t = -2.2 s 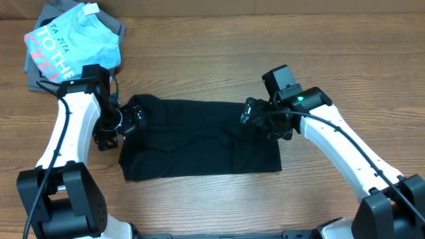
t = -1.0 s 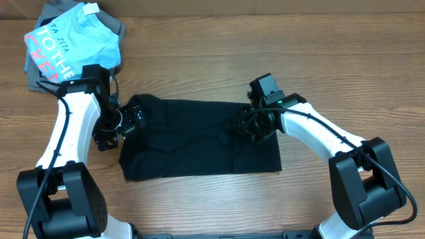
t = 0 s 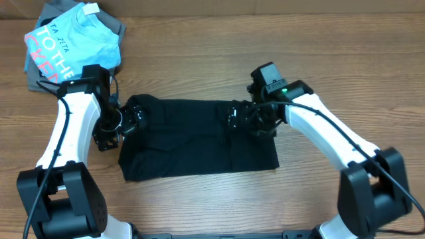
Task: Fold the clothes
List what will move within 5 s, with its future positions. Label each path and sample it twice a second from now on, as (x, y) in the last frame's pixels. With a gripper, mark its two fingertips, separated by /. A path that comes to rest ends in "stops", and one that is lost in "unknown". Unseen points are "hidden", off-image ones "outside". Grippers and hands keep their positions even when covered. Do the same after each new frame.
robot's right gripper: (225, 125)/(253, 132) (224, 157)/(250, 154) (224, 160)/(248, 158) (227, 165)/(247, 163) (241, 168)/(241, 168) (239, 167)/(239, 167) (199, 176)/(223, 174) (207, 144)/(232, 145) (221, 122)/(221, 122) (213, 119)/(214, 119) (223, 105)/(230, 106)

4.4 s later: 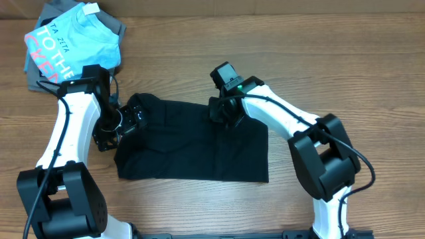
robot's left gripper: (118, 146)/(147, 129) (118, 146)/(146, 129) (117, 136)/(145, 120) (116, 137)/(144, 120) (116, 129)/(144, 117) (115, 132)/(141, 123) (121, 132)/(144, 123) (128, 131)/(143, 126) (132, 136)/(132, 136) (135, 115)/(135, 115) (187, 117)/(187, 117)
robot's right gripper: (215, 121)/(215, 121) (221, 108)/(223, 108) (222, 139)/(242, 139) (208, 159)/(223, 159) (200, 147)/(232, 147) (199, 149)/(232, 148) (198, 149)/(232, 147) (198, 149)/(231, 147) (199, 147)/(232, 145) (201, 148)/(232, 145) (207, 147)/(237, 147)

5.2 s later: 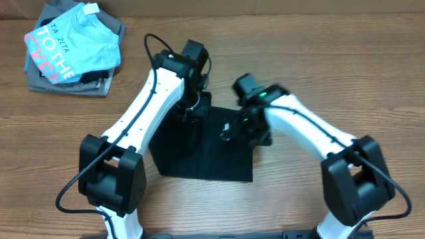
black shirt: (201, 141) (206, 143) (211, 144) (211, 143) (210, 141) (210, 141) (213, 141) (219, 139) stops
robot's left gripper: (198, 119)/(198, 119) (209, 119)/(209, 119) (222, 123)/(228, 123) (219, 124)/(239, 125) (125, 106)/(156, 94) (119, 126)/(150, 112) (120, 131)/(151, 117) stops
robot's right gripper: (223, 140)/(253, 144) (249, 126)/(278, 134) (256, 124)/(284, 133) (256, 124)/(285, 132) (224, 98)/(252, 104) (203, 119)/(232, 122) (222, 115)/(228, 116) (242, 109)/(271, 114) (245, 105)/(277, 112) (196, 120)/(229, 120) (211, 131)/(215, 131)

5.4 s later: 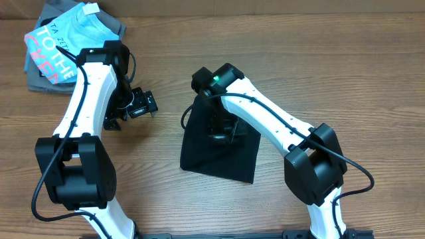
black shirt: (221, 139) (220, 138) (220, 138) (220, 138) (221, 138) (229, 141) (237, 144) (237, 144) stops
robot's right gripper: (229, 147)/(231, 147) (247, 169)/(254, 168) (228, 142)/(260, 142) (229, 129)/(246, 133) (232, 135)/(240, 137) (252, 141)/(252, 141) (265, 149)/(277, 150) (276, 145)/(294, 148) (259, 115)/(279, 120) (272, 116)/(281, 119) (277, 128)/(277, 128)

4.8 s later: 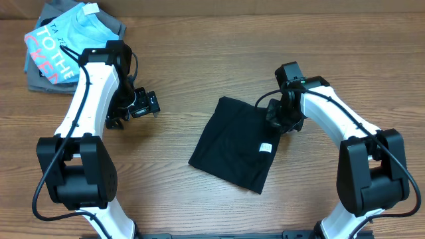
black shirt: (237, 144) (246, 144) (246, 144) (246, 144) (246, 144) (249, 146) (251, 149) (252, 150) (254, 151) (261, 154) (269, 157)
robot's left gripper: (124, 128)/(155, 116) (124, 128)/(155, 116) (124, 128)/(155, 116) (124, 128)/(155, 116) (124, 129)/(155, 117) (124, 129)/(155, 117) (124, 129)/(155, 117) (124, 129)/(155, 117) (124, 130)/(155, 118) (124, 128)/(155, 116) (159, 110)/(187, 103)
robot's right gripper: (271, 125)/(279, 127) (289, 131)/(304, 136) (297, 131)/(326, 143) (251, 156)/(285, 163) (241, 173)/(266, 180) (262, 188)/(263, 188) (287, 209)/(298, 213) (264, 147)/(275, 152) (272, 149)/(278, 151) (292, 167)/(299, 170) (286, 127)/(319, 143)

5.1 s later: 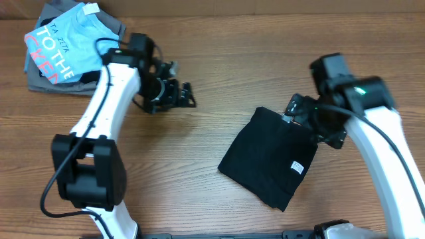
black shirt: (269, 157) (269, 157) (269, 157) (271, 159) (269, 152) (217, 99) (178, 68) (133, 46) (97, 33) (66, 36) (72, 38)
robot's left gripper: (171, 109)/(198, 105) (220, 117)/(245, 122) (238, 138)/(258, 142) (253, 144)/(255, 144) (247, 134)/(247, 134) (195, 94)/(195, 94) (158, 62)/(158, 62) (115, 35)/(116, 35) (69, 26)/(70, 26) (31, 29)/(33, 28) (22, 54)/(50, 39)
robot's right gripper: (288, 119)/(322, 137) (305, 135)/(341, 154) (306, 137)/(342, 156) (307, 138)/(342, 157) (307, 140)/(343, 160) (308, 140)/(345, 160) (308, 141)/(345, 160) (307, 143)/(344, 163) (307, 145)/(344, 165) (307, 147)/(344, 168) (305, 147)/(342, 168)

